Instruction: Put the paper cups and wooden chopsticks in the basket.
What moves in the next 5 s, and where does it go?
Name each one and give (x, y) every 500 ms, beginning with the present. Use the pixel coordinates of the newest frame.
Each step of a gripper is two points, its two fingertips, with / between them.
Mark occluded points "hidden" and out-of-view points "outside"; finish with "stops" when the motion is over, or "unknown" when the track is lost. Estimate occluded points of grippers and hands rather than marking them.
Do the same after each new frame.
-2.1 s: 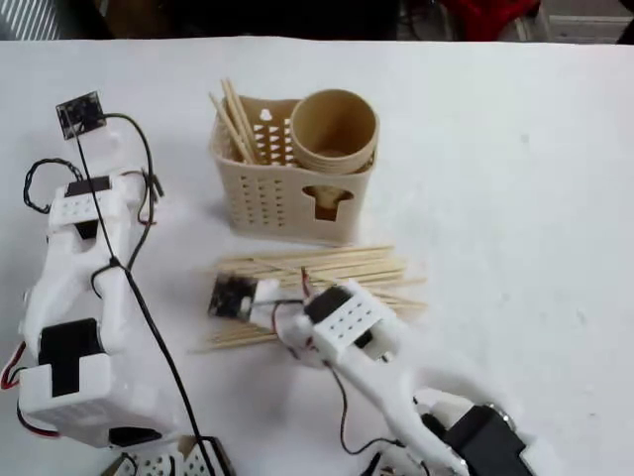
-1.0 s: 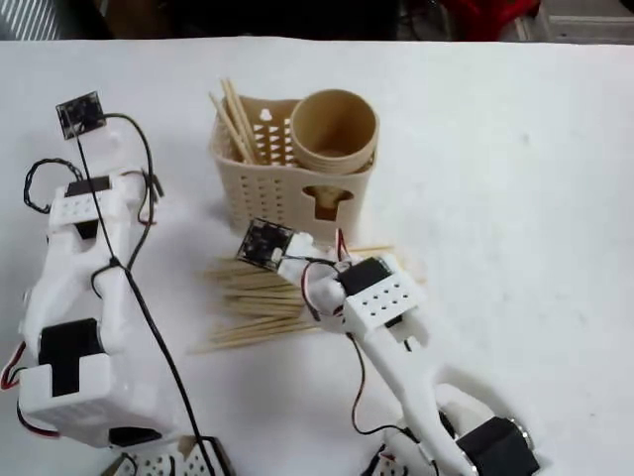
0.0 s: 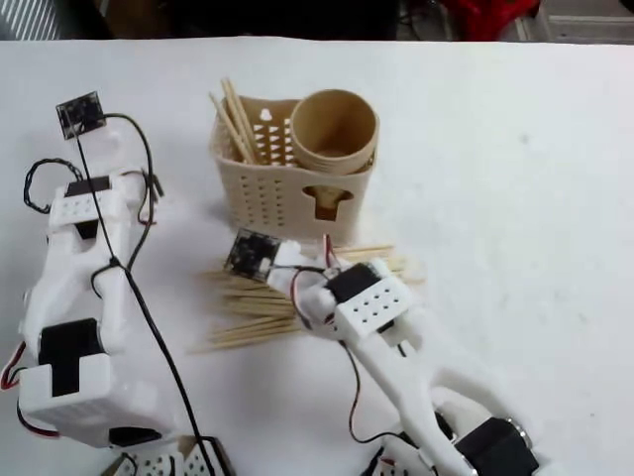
wooden chopstick: (311, 308) (311, 308) (311, 308) (309, 310) (308, 311) (314, 305) (321, 286) (287, 177) (242, 89) (235, 99) (245, 131)
wooden chopstick: (309, 314) (307, 315) (306, 316) (303, 319) (302, 322) (302, 327) (301, 334) stops
right gripper: (303, 314)/(311, 294) (296, 317)/(302, 296) (288, 320)/(293, 299) (286, 320)/(289, 305) (288, 317)/(290, 309) (292, 308)/(294, 300) (291, 280)/(294, 273) (256, 154)/(265, 147) (212, 44)/(224, 38) (211, 55)/(229, 45) (239, 130)/(262, 114)

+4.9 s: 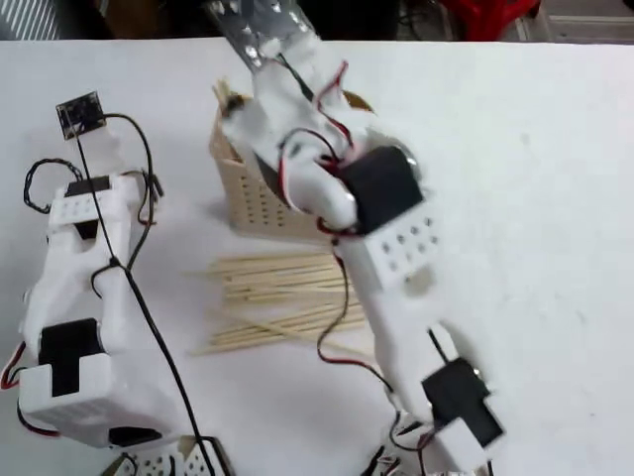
wooden chopstick: (302, 326) (302, 326) (302, 326) (302, 326) (303, 324) (315, 313) (302, 247) (263, 144) (232, 81) (249, 95) (288, 126)
wooden chopstick: (301, 320) (301, 320) (301, 320) (301, 320) (302, 319) (315, 310) (303, 244) (264, 142) (231, 80) (236, 113) (257, 176)
wooden chopstick: (285, 337) (285, 337) (285, 337) (285, 337) (285, 334) (289, 325) stops
wooden chopstick: (300, 335) (300, 335) (300, 335) (301, 334) (304, 326) (310, 315) stops
right gripper: (231, 101)/(256, 86) (267, 239)/(281, 219) (287, 335)/(290, 310) (294, 343)/(296, 319) (296, 331)/(298, 317) (302, 316)/(305, 307) (289, 246)/(295, 238) (244, 124)/(256, 117) (202, 33)/(219, 29) (221, 75)/(241, 66) (267, 179)/(288, 162)

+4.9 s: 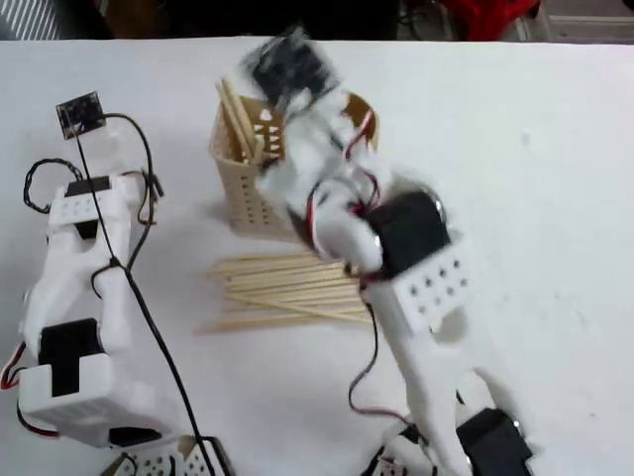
wooden chopstick: (290, 321) (290, 322) (290, 323) (290, 323) (291, 322) (297, 314) (272, 235) (247, 156) (222, 77) (238, 116) (244, 128)
wooden chopstick: (312, 311) (312, 312) (312, 313) (311, 315) (310, 317) (310, 312) (282, 235) (255, 158) (227, 81) (243, 121) (247, 135)
wooden chopstick: (311, 304) (311, 304) (311, 304) (310, 307) (308, 314) (305, 316) stops
wooden chopstick: (327, 296) (325, 297) (322, 299) (319, 301) (315, 305) stops
right gripper: (266, 167)/(288, 150) (273, 230)/(288, 210) (280, 292)/(287, 271) (284, 329)/(287, 310) (285, 325)/(287, 314) (291, 317)/(293, 309) (256, 219)/(261, 212) (220, 122)/(229, 115) (184, 24)/(197, 18) (203, 77)/(229, 61) (258, 255)/(266, 232)

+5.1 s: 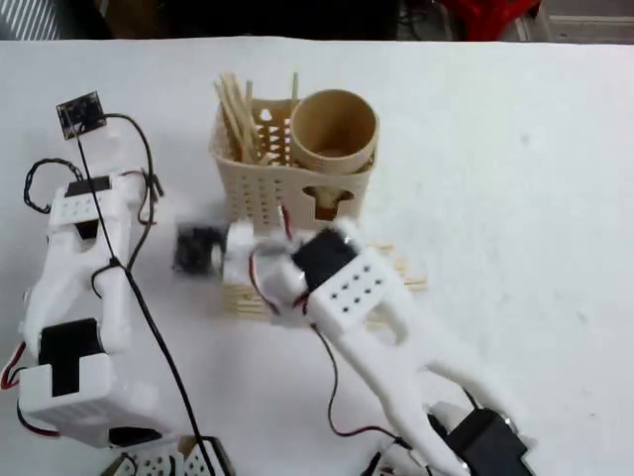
wooden chopstick: (248, 137) (248, 137) (248, 137) (248, 137) (248, 137) (248, 137) hidden (235, 145) stops
wooden chopstick: (303, 318) (303, 319) (303, 320) (312, 312) (298, 244) (248, 134) (231, 96) (248, 125) stops
right gripper: (270, 297)/(273, 273) (277, 314)/(279, 292) (284, 330)/(285, 311) (290, 314)/(291, 306) (275, 237)/(280, 230) (221, 113)/(231, 105) (193, 47)/(208, 39) (243, 97)/(270, 84) (287, 211)/(309, 196) (313, 275)/(331, 260) (319, 298)/(333, 280)

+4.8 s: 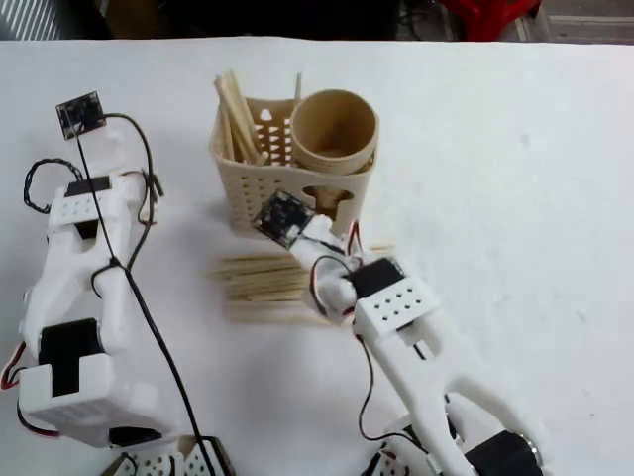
wooden chopstick: (313, 305) (313, 305) (313, 305) (313, 305) (313, 306) (313, 307) (317, 301) (309, 250) (250, 114) (230, 91) (236, 121)
right gripper: (318, 297)/(333, 279) (320, 300)/(334, 283) (315, 312)/(327, 293) (299, 334)/(307, 311) (290, 323)/(293, 302) (291, 315)/(292, 303) (292, 300)/(295, 294) (277, 237)/(283, 230) (224, 88)/(237, 81) (197, 52)/(210, 45) (181, 36)/(206, 20)

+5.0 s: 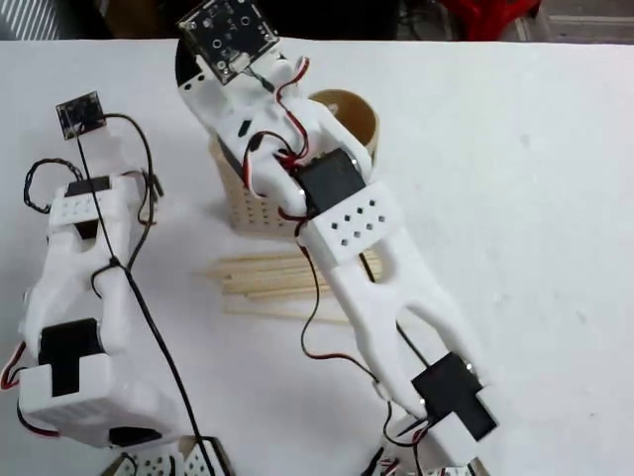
wooden chopstick: (236, 121) (239, 139) (239, 139) (239, 139) (239, 139) (239, 139) (239, 139) hidden hidden (239, 139) (239, 139)
wooden chopstick: (311, 318) (311, 318) (311, 318) (311, 316) (312, 314) (303, 279) (289, 222) (229, 96) (237, 89) (243, 127) (244, 129)
right gripper: (181, 36)/(206, 20) (251, 171)/(273, 153) (285, 314)/(289, 291) (287, 315)/(290, 298) (289, 316)/(292, 305) (278, 272)/(282, 265) (257, 199)/(265, 191) (188, 46)/(200, 39) (203, 51)/(216, 43) (236, 161)/(258, 143) (271, 303)/(273, 280)

